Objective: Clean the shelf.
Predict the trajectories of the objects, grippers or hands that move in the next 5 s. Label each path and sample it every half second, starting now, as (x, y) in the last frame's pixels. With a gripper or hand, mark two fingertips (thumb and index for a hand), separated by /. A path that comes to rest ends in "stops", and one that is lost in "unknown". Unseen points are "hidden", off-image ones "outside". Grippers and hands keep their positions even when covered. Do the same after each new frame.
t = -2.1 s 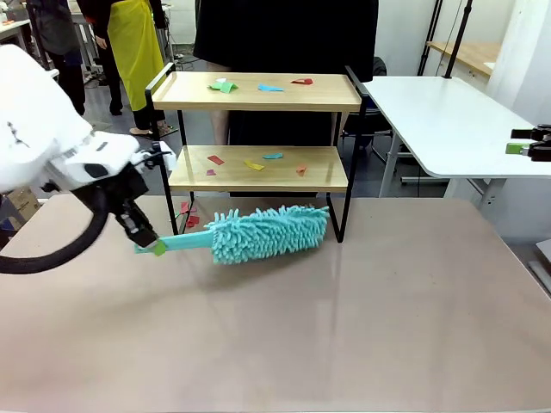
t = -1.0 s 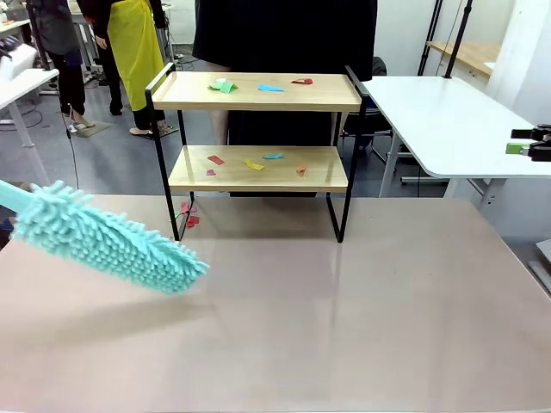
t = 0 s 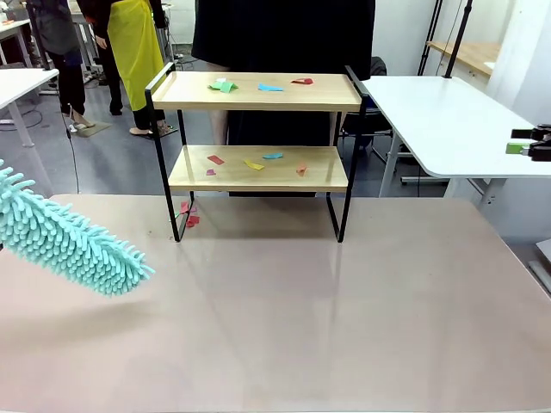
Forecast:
turquoise microfiber duster: (18, 224) (18, 224) (18, 224) (18, 224) (18, 224) (18, 224) (102, 197) (200, 179) (239, 168) (245, 167) (259, 166)
hand on the right: outside outside (300, 151)/(303, 162) (251, 138)/(244, 144) (250, 141)/(244, 147) (249, 144)/(244, 150) (249, 138)/(243, 144) outside outside outside outside
robot's left gripper: outside outside outside outside outside outside outside (88, 165)/(90, 161) (145, 183)/(141, 180) (159, 188)/(155, 186) (201, 197)/(196, 195)

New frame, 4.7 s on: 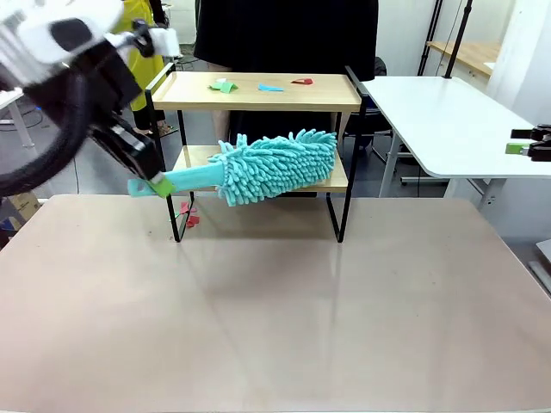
turquoise microfiber duster: (248, 169) (267, 163) (286, 156) (300, 151) (306, 149) (312, 151) (317, 157) (313, 159) (282, 158) (235, 156) (187, 154)
pinkish red paper strip: hidden hidden hidden hidden (215, 160) (215, 160) hidden hidden hidden hidden (169, 225)
yellow paper strip: hidden hidden hidden hidden hidden hidden hidden (254, 165) (243, 173) (217, 194) (191, 214)
robot's left gripper: (167, 191)/(163, 189) (216, 191)/(211, 189) (246, 189)/(240, 188) (282, 185)/(275, 185) (303, 186)/(296, 187) (316, 193)/(309, 194) (325, 203)/(318, 204) (320, 203)/(313, 203) (286, 198)/(279, 198) (223, 200)/(216, 199) (158, 196)/(150, 194)

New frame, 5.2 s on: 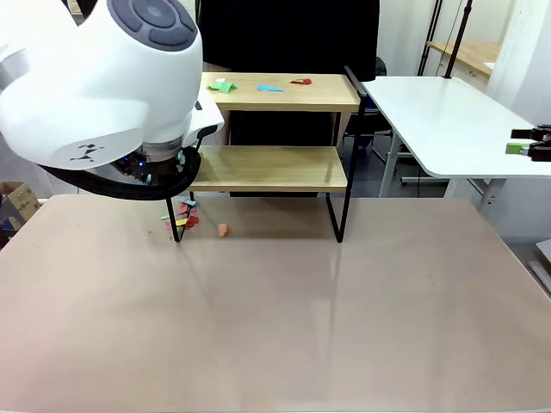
turquoise microfiber duster: (168, 153) (171, 153) (189, 150) (209, 154) (214, 172) (220, 189) (90, 215) (26, 234) (30, 236) stops
hand on the left: outside outside outside outside outside outside outside outside outside (238, 153)/(231, 164) (250, 126)/(243, 135)
robot's left gripper: (154, 187)/(147, 184) (156, 194)/(148, 191) (174, 181)/(167, 178) (156, 181)/(151, 178) (133, 178)/(131, 174) (91, 185)/(92, 182) outside outside outside stops

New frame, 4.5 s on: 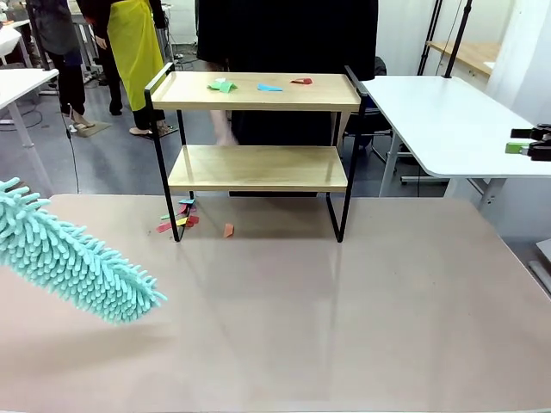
turquoise microfiber duster: (30, 236) (30, 236) (30, 236) (30, 236) (123, 167) (280, 31) hidden (331, 0) (314, 0) (318, 43) (323, 69)
hand on the left: (238, 153)/(231, 164) (250, 126)/(243, 135) (261, 99)/(254, 105) (273, 72)/(266, 76) (273, 72)/(266, 76) (276, 67)/(268, 72) outside outside outside outside outside
robot's left gripper: outside outside outside outside outside outside outside outside (296, 3)/(287, 1) (321, 58)/(313, 56) (329, 81)/(321, 79)

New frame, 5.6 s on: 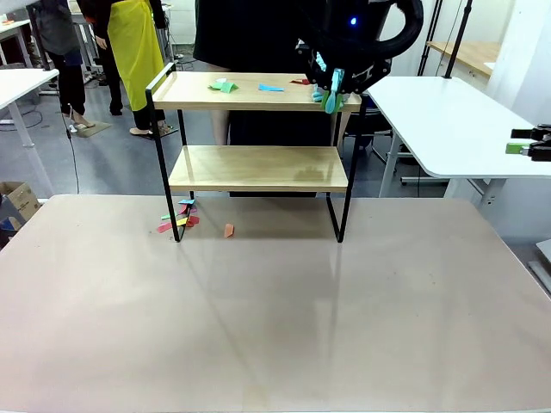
turquoise microfiber duster: (327, 79) (313, 77) (274, 76) (212, 74) (139, 57) (117, 55) (133, 47) (153, 22) (159, 54) (133, 157) (95, 190)
folded red paper scrap: (300, 82) (288, 82) (251, 82) (221, 83) (121, 242) (103, 245) (92, 247) (92, 247) (92, 247) (92, 247) hidden
bright blue paper strip: (269, 88) (268, 88) (247, 88) (186, 92) (135, 156) (133, 226) (134, 235) stops
light green paper scrap: (227, 87) (227, 87) (214, 87) (170, 107) (139, 192) (131, 253) (123, 258) stops
green paper scrap: (218, 86) (218, 86) (207, 87) (172, 104) (147, 182) (149, 237) stops
small white paper scrap: (221, 80) (221, 80) (220, 80) (218, 80) (152, 206) (155, 228) (157, 243) stops
robot's left gripper: (336, 107)/(328, 105) (327, 102)/(319, 100) (279, 97)/(271, 95) (204, 95)/(196, 93) (112, 75)/(102, 70) (106, 73)/(96, 68) (115, 65)/(106, 61) (89, 37)/(82, 34) (45, 59)/(42, 56) outside outside

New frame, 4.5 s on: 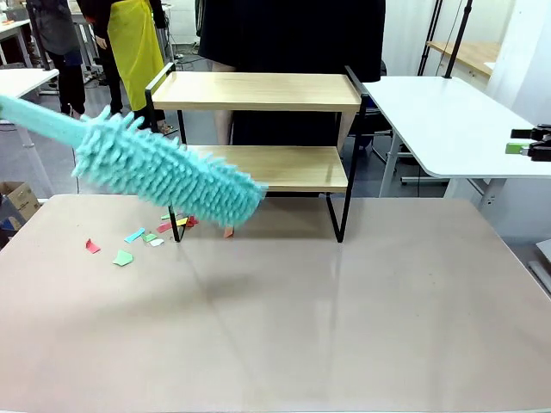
turquoise microfiber duster: (133, 157) (95, 190) (57, 223) (37, 240) (37, 240) (90, 230) (184, 209) (258, 199) (282, 205) stops
robot's left gripper: outside outside outside outside outside outside (60, 175)/(64, 170) (135, 205)/(137, 200) (155, 211)/(157, 205) stops
robot's right gripper: (512, 136)/(508, 148) (512, 136)/(508, 148) (512, 136)/(508, 148) (512, 136)/(508, 148) (512, 136)/(508, 148) (500, 107)/(498, 119) (448, 85)/(462, 93) (414, 118)/(434, 127) (411, 122)/(432, 132) (398, 126)/(417, 139) (369, 149)/(383, 172)

